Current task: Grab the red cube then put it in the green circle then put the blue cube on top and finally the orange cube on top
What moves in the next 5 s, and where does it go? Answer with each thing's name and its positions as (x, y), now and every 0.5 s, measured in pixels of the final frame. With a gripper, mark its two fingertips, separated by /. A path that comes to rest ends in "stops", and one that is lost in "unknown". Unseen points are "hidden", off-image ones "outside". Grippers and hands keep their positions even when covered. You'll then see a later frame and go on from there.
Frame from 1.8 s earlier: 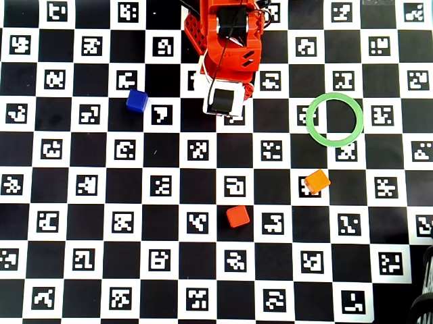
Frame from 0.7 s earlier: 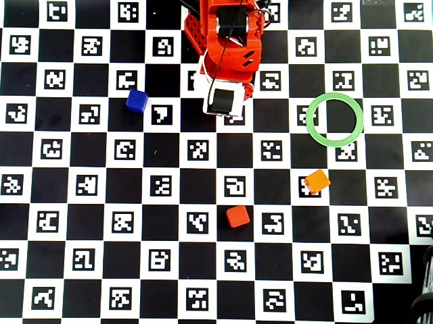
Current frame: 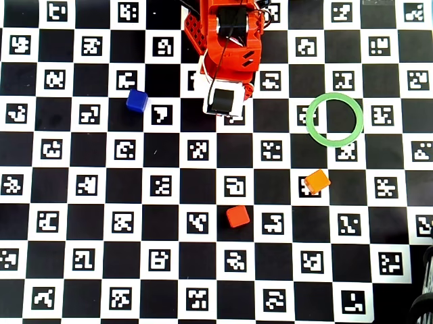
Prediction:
red robot gripper: (229, 95)/(233, 95) (229, 95)/(233, 95) (229, 95)/(233, 95) (229, 97)/(233, 98) (237, 110)/(241, 112) (247, 135)/(251, 146) (246, 185)/(247, 221) (241, 204)/(240, 245) (239, 204)/(238, 245) (239, 204)/(242, 245) (237, 205)/(252, 247)

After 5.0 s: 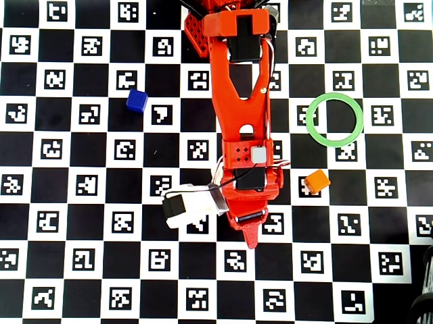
red cube: hidden hidden hidden hidden (243, 152) (289, 114) (334, 102) (345, 109) (343, 115) (340, 117) (337, 118)
red robot gripper: (237, 205)/(252, 247) (237, 207)/(256, 252) (238, 206)/(250, 236) (238, 194)/(244, 214) (244, 145)/(248, 169) (292, 106)/(292, 130) (336, 95)/(339, 120) (346, 101)/(350, 126) (343, 107)/(347, 131) (340, 109)/(345, 132) (337, 110)/(343, 133)

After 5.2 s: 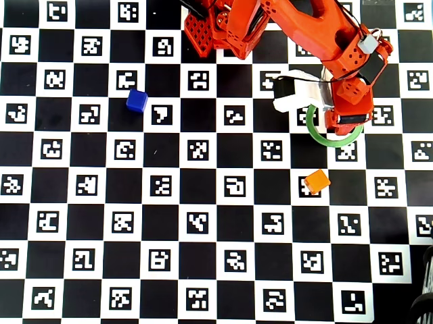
red robot gripper: (336, 111)/(342, 134) (334, 109)/(338, 136) (333, 108)/(335, 139) (344, 102)/(348, 136) (294, 134)/(296, 170) (242, 128)/(243, 165) (194, 110)/(194, 148) (146, 93)/(144, 132) (137, 90)/(131, 130) (139, 91)/(129, 132) (139, 91)/(126, 131)

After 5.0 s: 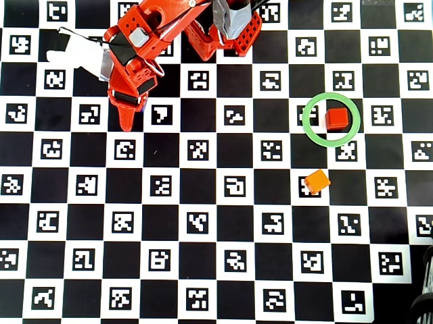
blue cube: (137, 101) (135, 99) (136, 108) (176, 121) (265, 119) (341, 115) (350, 115) (344, 116) (340, 117) (343, 114) (344, 112)
red robot gripper: (139, 91)/(126, 131) (137, 90)/(127, 115) (138, 98)/(129, 122) (178, 113)/(174, 135) (267, 111)/(266, 134) (342, 107)/(346, 132) (351, 108)/(356, 132) (344, 108)/(349, 133) (340, 109)/(344, 134) (343, 106)/(348, 131) (344, 105)/(350, 129)

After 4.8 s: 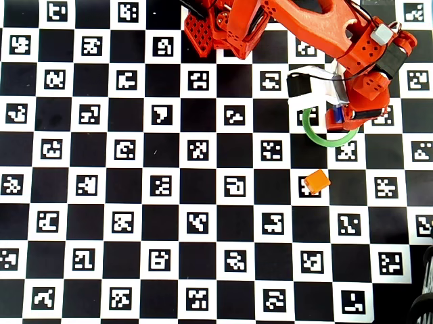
red robot gripper: (344, 105)/(350, 129) (344, 105)/(349, 130) (344, 106)/(349, 130) (342, 106)/(347, 135) (341, 103)/(346, 139) (335, 117)/(348, 156) (325, 148)/(337, 188) (318, 167)/(327, 207) (315, 172)/(327, 214) (314, 173)/(330, 213) (313, 173)/(329, 204)

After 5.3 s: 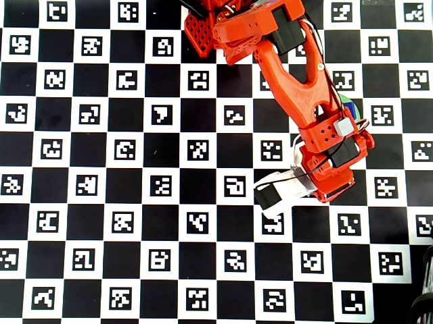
orange cube: hidden hidden hidden hidden (355, 99) (357, 108) (350, 110) stops
red robot gripper: (313, 173)/(324, 193) (312, 164)/(319, 185) (306, 139)/(307, 163) (325, 107)/(326, 132) (356, 92)/(357, 117) (357, 101)/(359, 127) (350, 103)/(352, 128) (348, 103)/(350, 128) (347, 102)/(349, 127) (347, 102)/(351, 129) (346, 101)/(351, 142)

